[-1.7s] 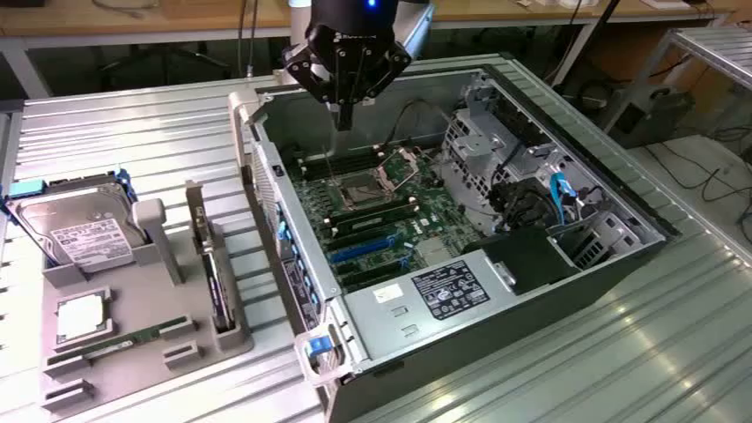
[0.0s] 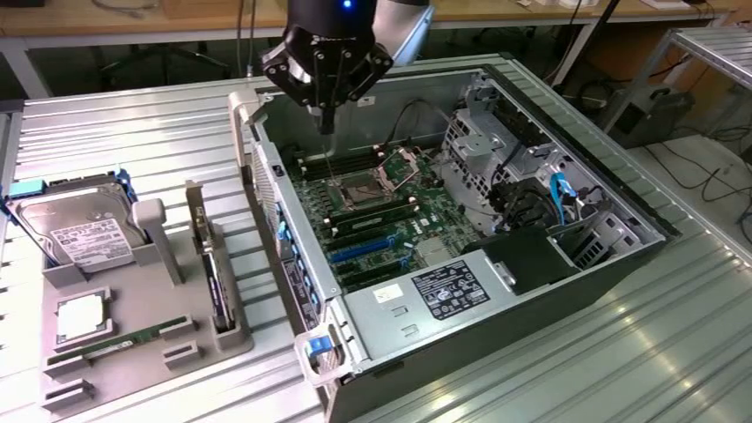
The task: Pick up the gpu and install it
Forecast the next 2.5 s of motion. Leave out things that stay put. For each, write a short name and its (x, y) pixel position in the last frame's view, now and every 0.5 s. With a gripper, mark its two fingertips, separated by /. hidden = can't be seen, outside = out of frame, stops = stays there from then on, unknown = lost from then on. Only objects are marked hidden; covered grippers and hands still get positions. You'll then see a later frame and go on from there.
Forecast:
gripper: (393, 125)/(393, 125) (375, 128)/(375, 128) (351, 136)/(351, 136) (334, 143)/(333, 143) (319, 151)/(318, 151) (308, 159)/(307, 159)

